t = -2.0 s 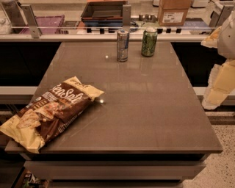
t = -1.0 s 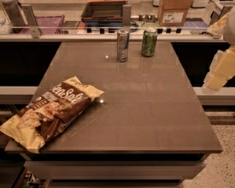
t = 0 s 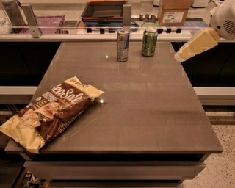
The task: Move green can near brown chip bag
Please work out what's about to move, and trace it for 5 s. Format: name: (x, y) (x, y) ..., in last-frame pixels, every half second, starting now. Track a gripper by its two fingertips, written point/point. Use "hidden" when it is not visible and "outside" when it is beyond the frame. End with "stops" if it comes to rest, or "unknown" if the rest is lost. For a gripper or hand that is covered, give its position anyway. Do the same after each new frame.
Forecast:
robot gripper: (178, 58)/(212, 12) (167, 54)/(201, 16) (157, 50)/(190, 21) (156, 48)/(189, 22) (154, 43)/(187, 21) (153, 36)/(186, 19) (150, 32)/(182, 18) (144, 34)/(176, 21) (139, 35)/(171, 23) (136, 39)/(168, 27) (135, 41)/(165, 30)

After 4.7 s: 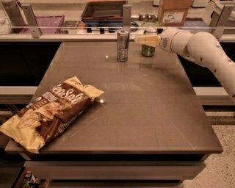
green can: (149, 42) (149, 42) (148, 42) (147, 43) (145, 43) (144, 43) (147, 40) (151, 38) (154, 36) (151, 42) (148, 48)
robot gripper: (136, 40)/(167, 28) (135, 42)/(165, 31) (136, 41)/(161, 33) (138, 39)/(156, 34) (138, 39)/(153, 35) (138, 39)/(152, 35) (141, 37)/(155, 33) (145, 34)/(159, 30) (147, 32)/(163, 28) (143, 39)/(159, 33) (139, 45)/(156, 38)

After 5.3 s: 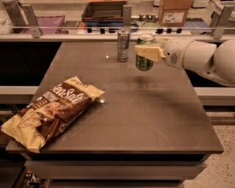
green can: (145, 52) (139, 61) (133, 71) (128, 78) (124, 82) (121, 85) (119, 87) (119, 90) stops
robot gripper: (137, 49)/(153, 41) (130, 60)/(147, 50) (124, 71)/(141, 59) (118, 79)/(135, 66) (114, 82)/(132, 70) (110, 85)/(129, 72) (109, 85)/(127, 73) (109, 88)/(128, 77) (109, 90)/(128, 78) (109, 90)/(128, 78) (106, 94)/(130, 77)

